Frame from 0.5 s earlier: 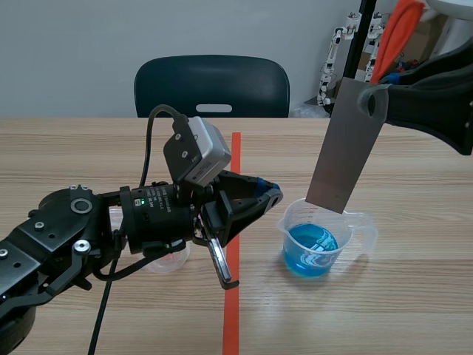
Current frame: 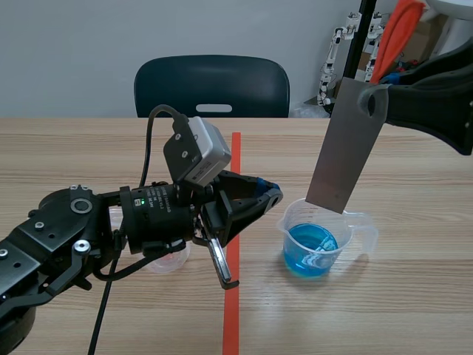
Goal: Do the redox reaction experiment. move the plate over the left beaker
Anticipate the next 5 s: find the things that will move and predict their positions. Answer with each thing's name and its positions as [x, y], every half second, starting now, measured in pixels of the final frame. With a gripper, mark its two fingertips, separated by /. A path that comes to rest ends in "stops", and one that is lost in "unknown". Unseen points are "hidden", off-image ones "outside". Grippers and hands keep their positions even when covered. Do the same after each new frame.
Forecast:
metal plate with orange handle: [353, 132] [352, 134] [352, 135] [352, 135] [317, 127] [263, 118] [192, 113] [130, 130] [119, 131] [115, 135] [116, 141]
robot's left gripper: [276, 196]/[276, 196] [276, 196]/[276, 196] [258, 191]/[258, 191] [183, 211]/[183, 211] [100, 235]/[157, 308] [52, 270]/[128, 326] outside outside outside outside outside
robot's right gripper: [369, 90]/[369, 90] [369, 90]/[369, 90] [369, 94]/[369, 93] [369, 91]/[369, 91] [338, 78]/[338, 78] [270, 77]/[270, 77] [200, 77]/[201, 77] [120, 94]/[121, 93] [113, 93]/[114, 92] [112, 106]/[113, 106] [113, 106]/[114, 105]

